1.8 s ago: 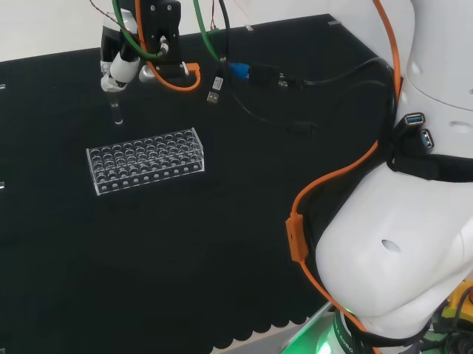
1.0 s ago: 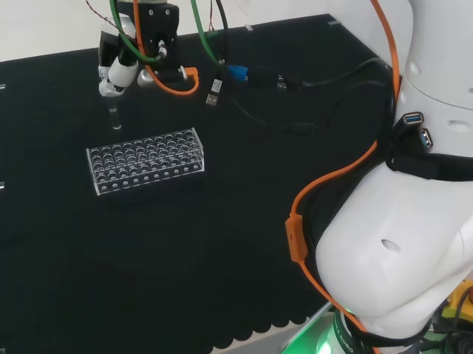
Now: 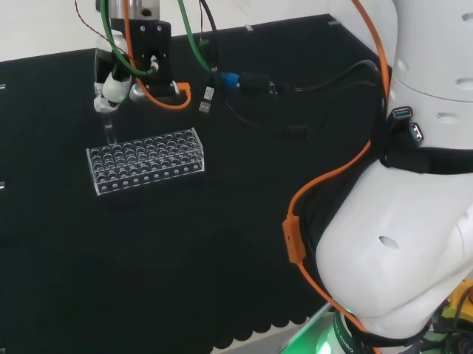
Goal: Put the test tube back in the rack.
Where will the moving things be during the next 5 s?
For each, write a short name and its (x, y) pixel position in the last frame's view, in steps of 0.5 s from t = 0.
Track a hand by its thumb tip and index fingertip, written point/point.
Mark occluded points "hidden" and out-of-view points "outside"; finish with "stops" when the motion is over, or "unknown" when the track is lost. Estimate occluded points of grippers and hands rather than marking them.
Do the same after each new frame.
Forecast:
clear test tube: (107, 122) (103, 139) (105, 143) (109, 140) (113, 141) (117, 142) (115, 144) (114, 144) (113, 146) (113, 147) (114, 151)
black and white robot hand: (101, 108)/(99, 91) (100, 125)/(98, 109) (101, 127)/(98, 111) (104, 126)/(102, 111) (108, 126)/(106, 112) (112, 127)/(110, 112) (109, 129)/(107, 114) (107, 130)/(105, 115) (106, 135)/(104, 120) (105, 140)/(103, 125) (106, 145)/(105, 130)

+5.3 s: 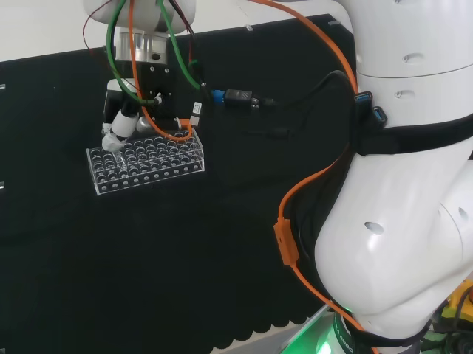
clear test tube: (117, 154) (117, 155) (118, 155) (119, 155) (119, 154) (118, 156) (116, 158) (116, 159) (117, 163) stops
black and white robot hand: (109, 147)/(107, 132) (110, 148)/(109, 133) (110, 146)/(109, 132) (112, 145)/(110, 130) (114, 144)/(112, 129) (112, 146)/(110, 131) (110, 148)/(107, 133) (110, 150)/(109, 135) (111, 154)/(109, 139) (107, 154)/(104, 131) (104, 150)/(98, 117)

